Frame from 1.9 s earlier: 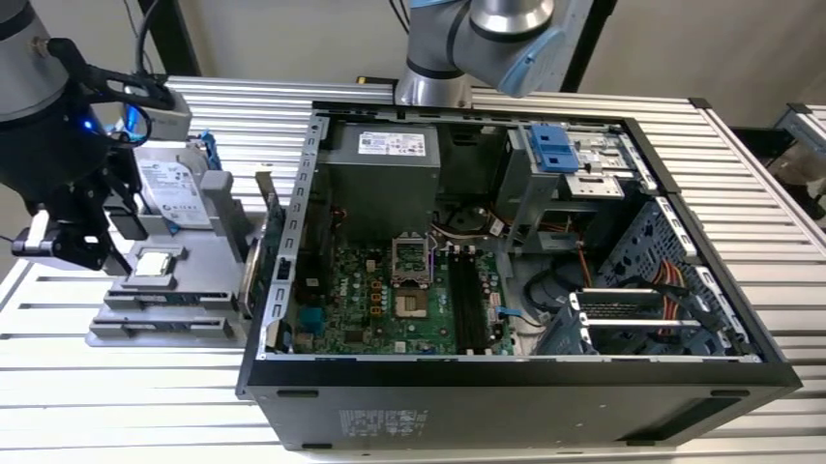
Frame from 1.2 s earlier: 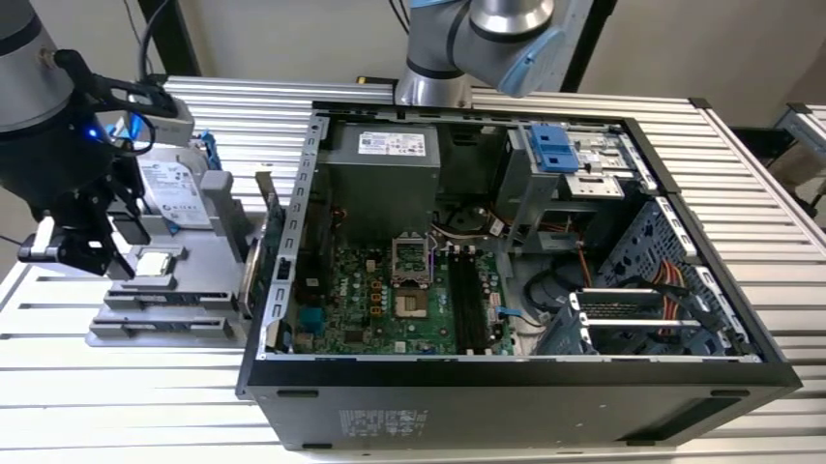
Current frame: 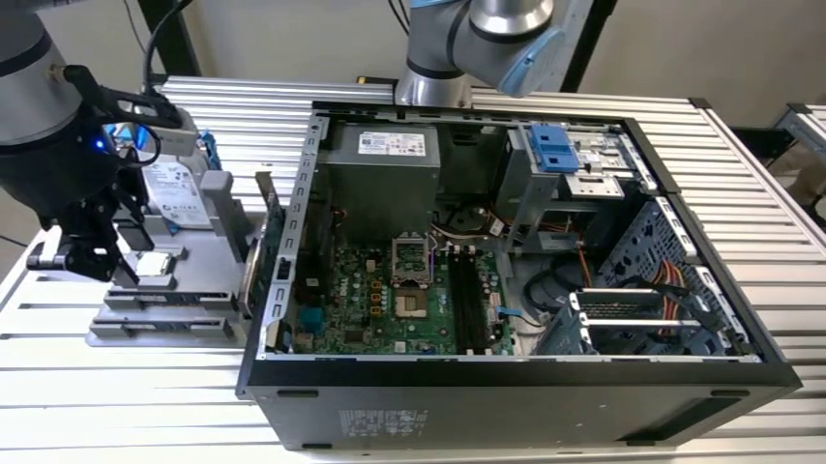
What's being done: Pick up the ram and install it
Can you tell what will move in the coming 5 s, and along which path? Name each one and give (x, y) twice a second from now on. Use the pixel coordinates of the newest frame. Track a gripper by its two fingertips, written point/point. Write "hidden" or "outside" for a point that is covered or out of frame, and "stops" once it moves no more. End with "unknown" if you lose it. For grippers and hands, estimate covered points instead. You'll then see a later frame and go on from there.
gripper: (145, 223)/(114, 295) (146, 225)/(115, 297) (147, 227)/(116, 298) (148, 229)/(117, 301) (149, 232)/(119, 304) (151, 235)/(121, 306) (152, 238)/(122, 309) (153, 241)/(123, 312) (153, 242)/(123, 313) stops

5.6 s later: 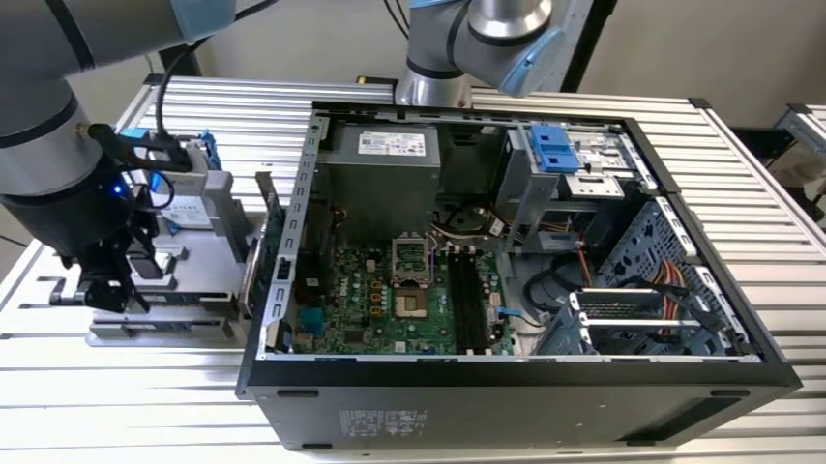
gripper: (155, 252)/(126, 324) (155, 258)/(126, 329) (156, 262)/(128, 334) (158, 267)/(129, 339) (160, 271)/(132, 343) (162, 275)/(135, 346) (164, 278)/(137, 349) (166, 281)/(140, 351) stops

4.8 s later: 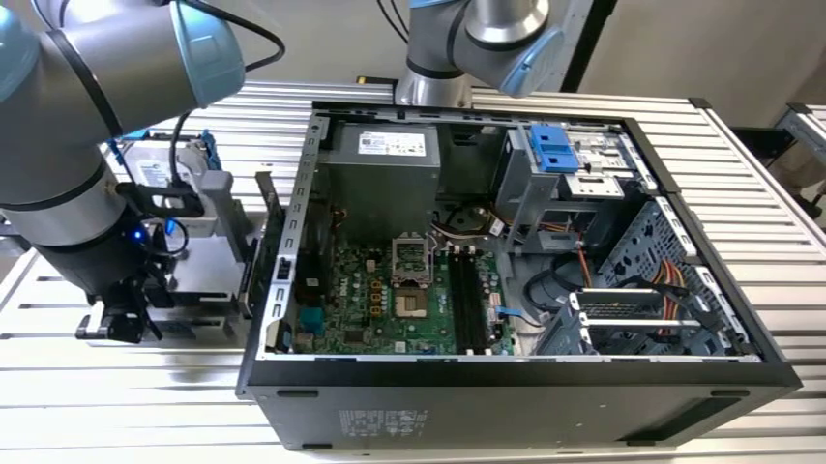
gripper: (166, 284)/(140, 353) (166, 286)/(140, 354) (166, 286)/(141, 354) (165, 288)/(140, 356) (165, 288)/(140, 356) (165, 288)/(140, 356) (164, 288)/(141, 356) (157, 326)/(157, 326) stops

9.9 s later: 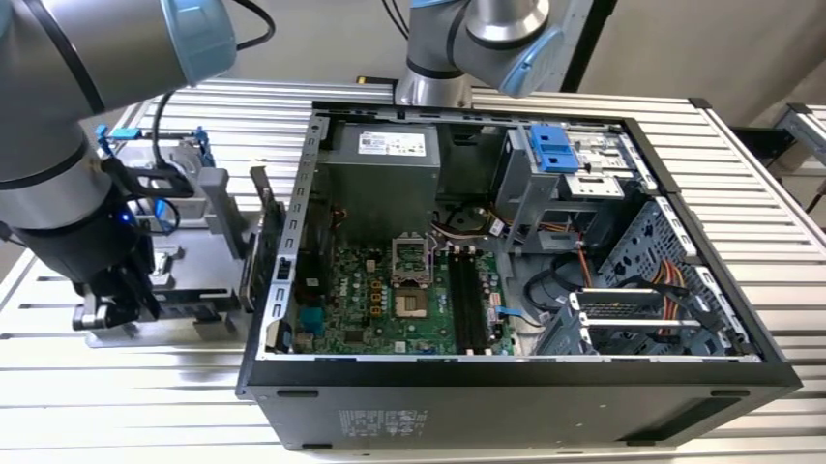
RAM stick: (148, 311) (147, 309) (146, 307) (145, 305) (143, 303) (142, 301) (141, 299) (139, 297) (137, 295) stops
gripper: (149, 315)/(149, 315) (147, 314)/(147, 314) (146, 312)/(146, 312) (144, 310)/(144, 310) (143, 308)/(143, 308) (141, 305)/(141, 305) (140, 304)/(140, 304) (138, 302)/(138, 302) (137, 300)/(137, 300) stops

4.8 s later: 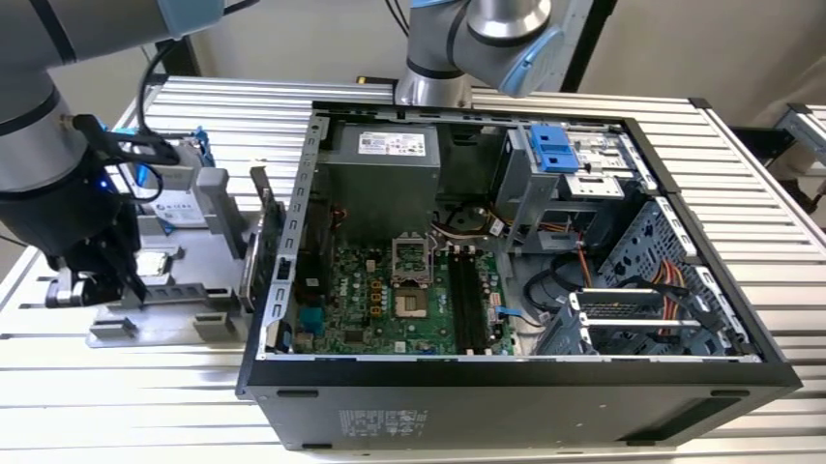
RAM stick: (134, 293) (133, 290) (131, 288) (130, 285) (128, 283) (127, 280) (126, 278) stops
gripper: (135, 297)/(135, 297) (132, 294)/(132, 294) (130, 291)/(130, 291) (128, 289)/(128, 289) (127, 287)/(127, 287) (125, 285)/(125, 285) (124, 283)/(124, 283) (123, 281)/(123, 281) stops

